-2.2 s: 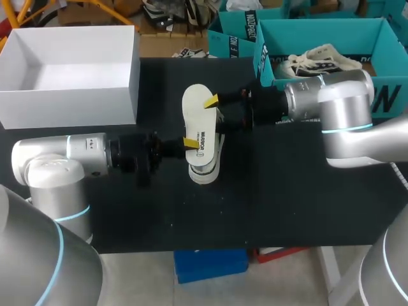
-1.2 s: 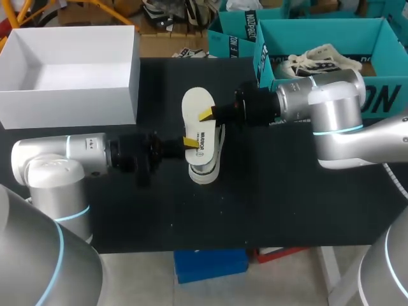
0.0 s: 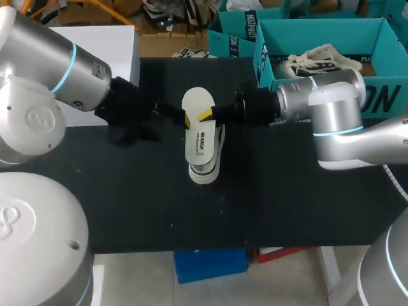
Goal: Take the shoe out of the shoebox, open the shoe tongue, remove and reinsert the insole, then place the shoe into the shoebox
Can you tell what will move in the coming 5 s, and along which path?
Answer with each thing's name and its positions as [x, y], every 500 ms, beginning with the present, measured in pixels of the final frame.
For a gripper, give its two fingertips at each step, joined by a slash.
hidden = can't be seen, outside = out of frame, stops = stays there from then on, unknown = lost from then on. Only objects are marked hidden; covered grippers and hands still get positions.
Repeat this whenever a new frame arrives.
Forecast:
robot's left gripper: [189, 127]/[163, 138] [209, 120]/[178, 131] [221, 123]/[186, 129] [220, 128]/[183, 129] [215, 119]/[179, 120] [215, 102]/[181, 104] [213, 85]/[180, 87] [212, 77]/[181, 80] [214, 80]/[183, 83] [213, 95]/[180, 98] [216, 119]/[181, 122]

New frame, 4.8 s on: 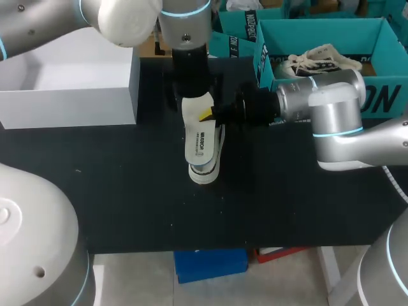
robot's left gripper: [215, 110]/[181, 113] [216, 132]/[179, 135] [215, 128]/[179, 135] [196, 120]/[166, 132] [182, 117]/[163, 135] [176, 123]/[166, 146] [175, 121]/[177, 145] [185, 116]/[188, 135] [191, 116]/[193, 125] [197, 116]/[197, 119] [198, 120]/[198, 121]

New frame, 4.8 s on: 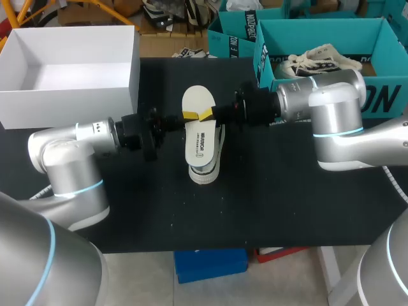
white insole: [200, 126] [192, 138] [180, 157] [169, 177] [157, 197] [165, 192] [176, 182] [188, 171] [200, 159] [203, 154] [203, 153]
robot's left gripper: [197, 118]/[198, 119] [191, 128]/[191, 129] [172, 148]/[171, 150] [161, 171]/[160, 172] [161, 185]/[160, 187] [167, 186]/[165, 187] [184, 172]/[183, 173] [196, 160]/[195, 161] [202, 152]/[201, 153] [205, 147]/[204, 148] [206, 145]/[205, 146]
robot's right gripper: [198, 119]/[198, 121] [203, 109]/[208, 123] [220, 106]/[232, 127] [242, 108]/[260, 130] [255, 111]/[275, 133] [260, 113]/[281, 135] stops

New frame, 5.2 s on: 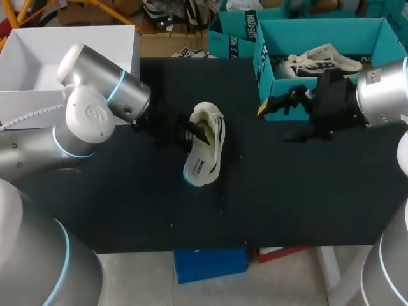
white insole: [203, 154] [203, 153] [204, 151] [204, 145] [204, 144] [205, 144] [205, 144] [207, 141] stops
robot's left gripper: [210, 144]/[203, 151] [206, 151]/[198, 158] [202, 157]/[200, 158] [205, 151]/[203, 152] [206, 147]/[204, 149] [211, 150]/[203, 158] [204, 160]/[202, 162] [206, 157]/[204, 159] [208, 154]/[205, 157] [208, 144]/[196, 155] [203, 152]/[202, 153]

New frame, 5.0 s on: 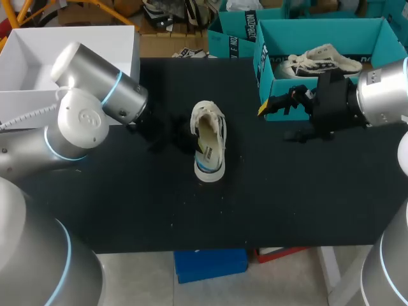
robot's left gripper: [203, 152]/[202, 153] [203, 148]/[202, 149] [204, 147]/[202, 148] [211, 138]/[196, 151] [205, 147]/[203, 149] [203, 144]/[201, 146] [211, 141]/[200, 149] [210, 146]/[202, 154] [207, 153]/[205, 154] [210, 152]/[208, 154] [219, 157]/[210, 163]

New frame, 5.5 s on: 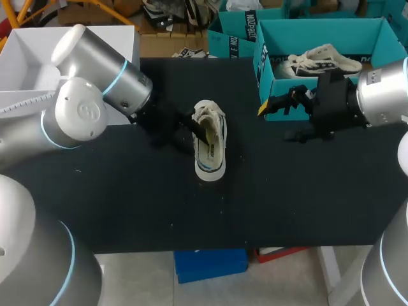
robot's left gripper: [210, 144]/[196, 153] [198, 155]/[198, 155] [204, 158]/[204, 158] [206, 163]/[206, 163] [210, 163]/[210, 163] [209, 151]/[209, 151] [192, 126]/[192, 126] [185, 110]/[185, 110] [200, 112]/[200, 112] [213, 120]/[211, 121] [213, 123]/[210, 125]

